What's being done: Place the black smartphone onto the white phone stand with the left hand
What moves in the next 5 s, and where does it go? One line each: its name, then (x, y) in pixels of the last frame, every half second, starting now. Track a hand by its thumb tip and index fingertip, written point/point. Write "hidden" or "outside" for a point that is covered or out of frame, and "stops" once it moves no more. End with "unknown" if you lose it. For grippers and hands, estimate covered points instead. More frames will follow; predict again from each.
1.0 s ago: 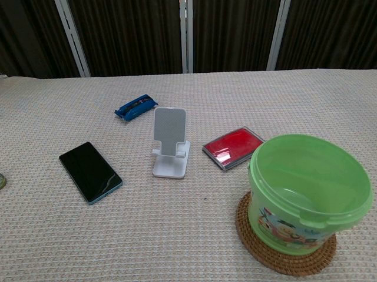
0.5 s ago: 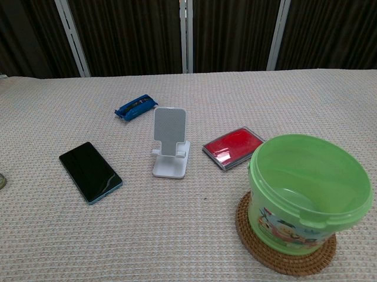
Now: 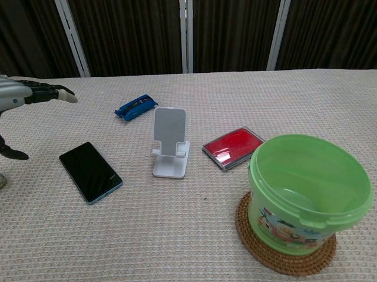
black smartphone: (91, 172) (91, 172) (92, 172) (91, 165) (99, 123) (135, 81) (167, 90) (171, 104) (173, 111) stops
left robot hand: (28, 157)/(77, 101) (59, 178)/(101, 147) (72, 185)/(113, 158) (78, 184)/(115, 158) (89, 144)/(123, 118) (119, 94)/(161, 80) (148, 109)/(193, 111) (153, 123)/(195, 126) (153, 131)/(203, 137) (149, 113)/(212, 113) (147, 82)/(211, 70)

